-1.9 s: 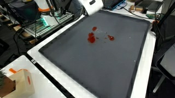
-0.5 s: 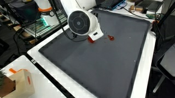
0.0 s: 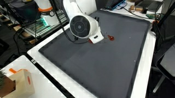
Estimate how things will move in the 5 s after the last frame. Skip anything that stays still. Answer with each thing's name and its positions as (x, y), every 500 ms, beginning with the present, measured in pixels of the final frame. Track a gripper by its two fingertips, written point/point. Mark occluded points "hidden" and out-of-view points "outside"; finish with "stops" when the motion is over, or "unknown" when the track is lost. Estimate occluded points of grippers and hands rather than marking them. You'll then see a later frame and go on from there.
thin wooden stick: hidden hidden hidden hidden hidden hidden hidden (89, 34) (85, 37) (79, 40) (76, 41)
gripper: (96, 28)/(96, 27) (97, 30)/(98, 29) (97, 31)/(97, 29) (97, 30)/(98, 28) (96, 27)/(96, 25) (92, 25)/(93, 24) (91, 27)/(93, 26) (89, 31)/(90, 30) (85, 33)/(87, 33) (80, 36)/(82, 37) (77, 38)/(79, 39)

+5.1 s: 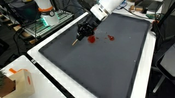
thin wooden stick: (75, 42) (76, 42) (78, 42) (80, 43) (80, 43) (81, 42) (83, 37) (84, 31) (84, 24) (83, 19) (83, 19)
gripper: (77, 39)/(79, 39) (78, 40)/(80, 40) (80, 39)/(82, 40) (82, 40)/(83, 40) (82, 41)/(83, 41) (82, 40)/(83, 40) (84, 36)/(85, 35) (85, 29)/(86, 28) (84, 21)/(85, 20) (82, 15)/(83, 14) (82, 15)/(83, 14)

